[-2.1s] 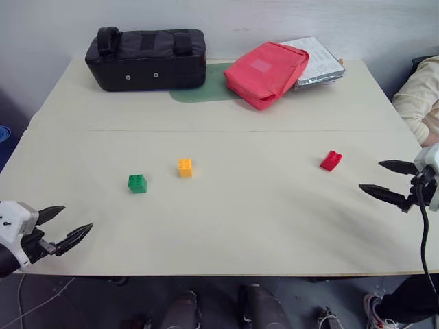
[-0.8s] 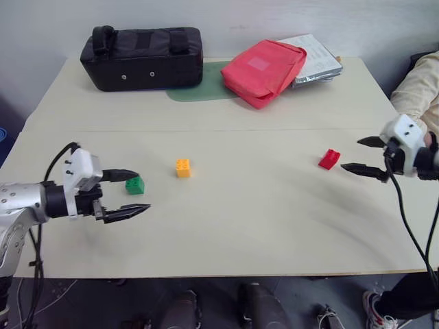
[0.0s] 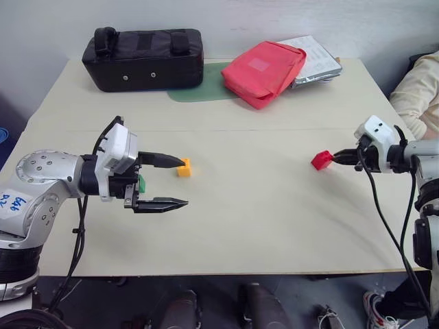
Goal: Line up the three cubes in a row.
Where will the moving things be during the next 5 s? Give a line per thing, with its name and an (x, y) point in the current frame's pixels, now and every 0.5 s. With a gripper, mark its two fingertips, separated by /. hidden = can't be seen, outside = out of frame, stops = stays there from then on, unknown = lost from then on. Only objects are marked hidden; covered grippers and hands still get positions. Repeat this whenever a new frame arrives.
red toy brick: (322, 160) (320, 159) (321, 159) (318, 166) (293, 200) (279, 232) (277, 234) (277, 234) (281, 235) stops
left gripper: (186, 164)/(189, 202) (185, 161)/(188, 198) (186, 160)/(189, 197) (188, 164)/(189, 203) (196, 189)/(189, 233) (199, 210)/(187, 255) (192, 208)/(184, 251) (145, 202)/(156, 234) (89, 212)/(116, 227) (111, 172)/(139, 179) (129, 177)/(156, 178)
right gripper: (333, 156)/(332, 160) (335, 153)/(328, 159) (335, 148)/(318, 162) (322, 156)/(309, 167) (284, 191)/(284, 208) (268, 222)/(271, 241) (270, 217)/(274, 239) (291, 182)/(294, 220) (285, 172)/(288, 211) (270, 168)/(273, 210) (260, 170)/(264, 214)

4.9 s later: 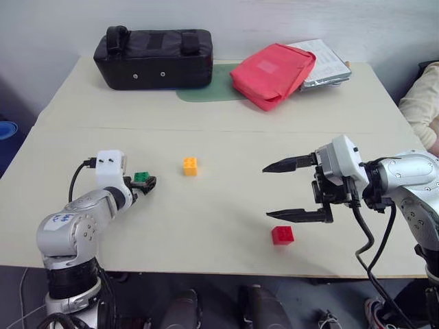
green toy brick: (143, 181) (150, 188) (171, 205) (196, 223) (209, 228) (221, 233) (227, 236) stops
left gripper: (128, 177)/(155, 178) (143, 184)/(165, 189) (168, 197)/(180, 214) (199, 214)/(204, 236) (212, 220)/(215, 240) (225, 226)/(227, 245) (206, 221)/(206, 250) (140, 210)/(144, 243) (141, 194)/(153, 218) (164, 180)/(183, 194) (187, 167)/(213, 170)
right gripper: (262, 171)/(266, 214) (260, 175)/(263, 218) (265, 189)/(270, 231) (272, 205)/(278, 248) (277, 210)/(282, 254) (281, 216)/(287, 259) (283, 208)/(288, 250) (284, 189)/(288, 230) (281, 184)/(282, 223) (279, 181)/(278, 220) (276, 178)/(274, 217)

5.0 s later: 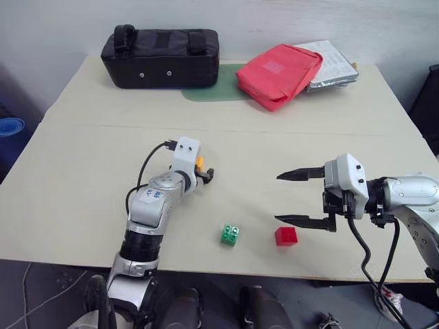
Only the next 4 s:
yellow toy brick: (196, 165) (182, 174) (163, 186) (159, 229) (158, 240) (158, 239) (159, 237) (163, 228) (163, 228)
left gripper: (187, 167)/(213, 170) (178, 172)/(196, 179) (166, 180)/(175, 194) (171, 207)/(168, 232) (170, 216)/(164, 245) (164, 222)/(159, 249) (167, 229)/(164, 248) (168, 217)/(164, 239) (154, 206)/(144, 241)
right gripper: (276, 178)/(274, 217) (274, 181)/(274, 220) (273, 186)/(274, 226) (273, 200)/(276, 239) (276, 202)/(279, 243) (276, 201)/(280, 242) (276, 200)/(279, 241) (280, 203)/(283, 243) (297, 203)/(300, 243)

